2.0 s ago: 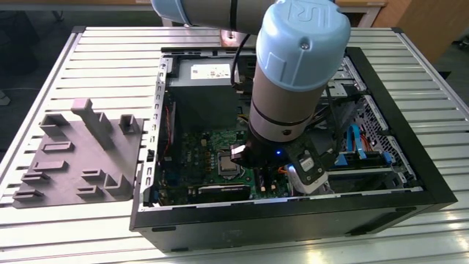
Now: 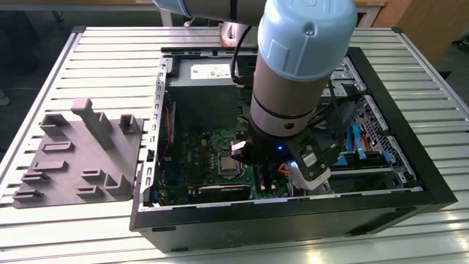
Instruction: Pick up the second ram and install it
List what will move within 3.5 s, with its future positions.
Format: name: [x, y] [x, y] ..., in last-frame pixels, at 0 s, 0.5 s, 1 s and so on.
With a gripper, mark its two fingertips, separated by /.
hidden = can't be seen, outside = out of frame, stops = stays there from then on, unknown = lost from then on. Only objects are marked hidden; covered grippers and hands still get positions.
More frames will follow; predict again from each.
gripper: [263, 166]/[262, 166] [263, 165]/[263, 165] [263, 165]/[263, 165] [263, 163]/[262, 163] [262, 160]/[262, 160] [261, 157]/[261, 157] stops

